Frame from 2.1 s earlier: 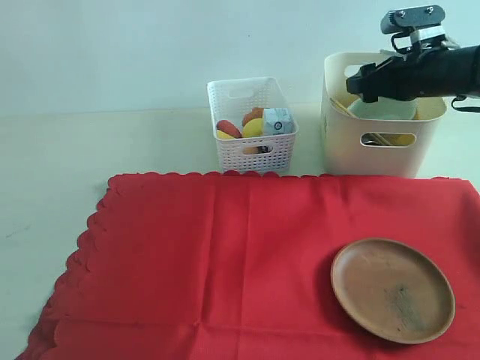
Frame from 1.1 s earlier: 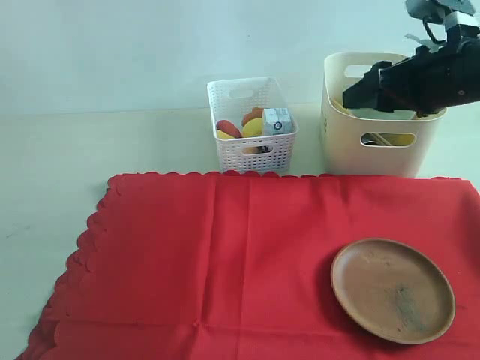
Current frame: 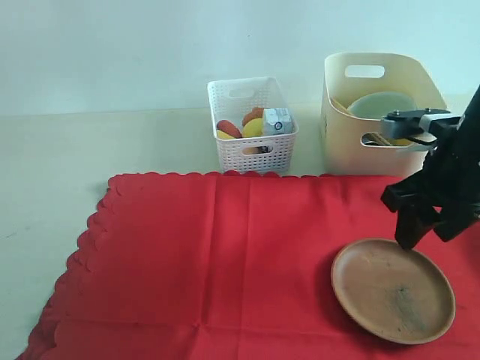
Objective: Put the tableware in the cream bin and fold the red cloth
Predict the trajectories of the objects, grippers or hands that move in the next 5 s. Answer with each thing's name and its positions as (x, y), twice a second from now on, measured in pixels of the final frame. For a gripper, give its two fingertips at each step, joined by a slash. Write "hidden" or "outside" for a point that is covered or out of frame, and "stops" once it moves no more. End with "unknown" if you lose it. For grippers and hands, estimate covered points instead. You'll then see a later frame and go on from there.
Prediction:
brown wooden plate: (393, 290) (393, 290) (391, 291) (377, 292) (363, 241) (345, 192) (339, 108) (377, 66) (384, 71) (380, 89) (373, 99)
robot's right gripper: (402, 244)/(441, 236) (413, 262)/(449, 260) (397, 273)/(428, 272) (406, 279)/(419, 279) (418, 219)/(423, 219) (384, 166)/(388, 166) (380, 96)/(385, 96) (425, 31)/(429, 33) (421, 56)/(425, 57) (416, 78)/(421, 78) (417, 46)/(441, 49)

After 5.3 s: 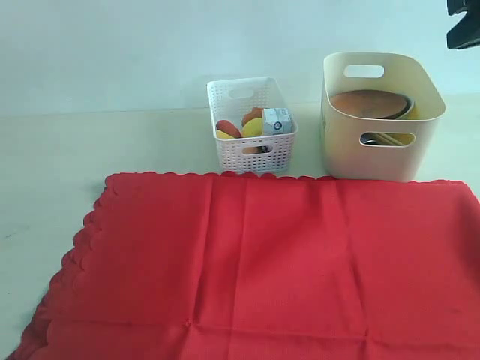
robot's left gripper: outside outside outside outside outside outside outside outside outside (19, 217)/(36, 218) (62, 245)/(108, 243)
robot's right gripper: (445, 35)/(454, 36) outside outside outside outside outside outside outside outside stops

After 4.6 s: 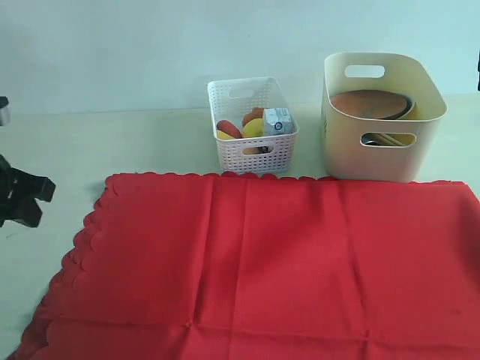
brown wooden plate: (369, 105) (369, 105) (369, 105) (369, 105) (369, 105) (369, 105) (360, 107) (356, 108) stops
red scalloped cloth: (270, 272) (270, 272) (270, 272) (269, 272) (267, 272) (257, 269) (230, 267) (220, 268) (216, 267) (214, 261) (240, 259)
cream plastic bin: (382, 116) (382, 116) (382, 116) (382, 116) (382, 116) (382, 116) (365, 119) (358, 120) stops
robot's left gripper: (23, 221)/(58, 222) (68, 255)/(113, 253) (73, 278)/(117, 273) (82, 281)/(125, 274) (131, 283)/(158, 273) (137, 251)/(139, 251) (70, 208)/(72, 207) (36, 227)/(38, 227) (61, 217)/(63, 216) (97, 166)/(98, 165) (193, 160)/(194, 159)
robot's right gripper: outside outside outside outside outside (473, 93)/(473, 93) (417, 178)/(417, 178) (388, 258)/(388, 257) (385, 296)/(393, 289) (401, 313)/(409, 309) (389, 303)/(390, 303)

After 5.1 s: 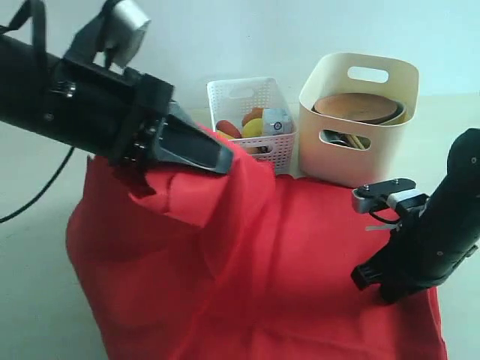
red scalloped cloth: (253, 259) (283, 270) (300, 274) (309, 273) (309, 273) (308, 274) (306, 274) stops
robot's left gripper: (252, 168)/(254, 168) (432, 337)/(434, 338) outside outside (462, 350)/outside (425, 276)/outside (452, 350)/outside outside (261, 106)/(295, 132) (75, 56)/(76, 57) (68, 54)/(69, 55)
robot's right gripper: (388, 301)/(389, 301) (383, 293)/(384, 293) outside (477, 239)/(477, 239) (454, 236)/(454, 236) (392, 249)/(394, 249) (410, 239)/(437, 229) (405, 240)/(442, 227) (358, 236)/(392, 228) (323, 221)/(365, 214) (311, 236)/(348, 235)

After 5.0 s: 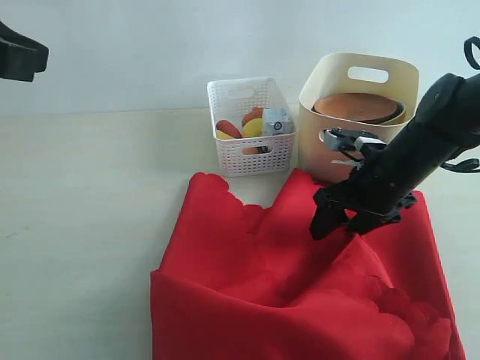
red scalloped cloth: (304, 275) (293, 281) (299, 272) (314, 272) (320, 274) (320, 274) (319, 274) (317, 275) (315, 276) (321, 272) (341, 273)
robot's left gripper: (68, 54)/(69, 55) (69, 55)/(69, 55) (69, 55)/(69, 55) (69, 55)/(69, 55) (69, 55)/(69, 55) (69, 51)/(70, 51) (44, 26)/(45, 27) outside outside outside outside
robot's right gripper: (311, 236)/(348, 235) (330, 239)/(330, 239) (339, 184)/(340, 184) (400, 189)/(404, 188) (340, 182)/(383, 175) (239, 197)/(272, 191) (224, 226)/(256, 218) (226, 236)/(246, 230) (231, 212)/(231, 212) (255, 187)/(255, 187) (398, 124)/(399, 124)

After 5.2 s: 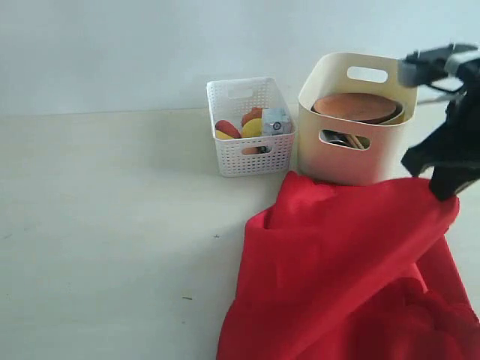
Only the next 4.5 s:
robot's right gripper: (435, 182)/(435, 182) (433, 262)/(449, 255) (404, 221)/(452, 208) (413, 339)/(455, 324) outside outside (424, 265)/outside (404, 263)/(458, 254) (399, 270)/(453, 262) (422, 272)/(478, 270)

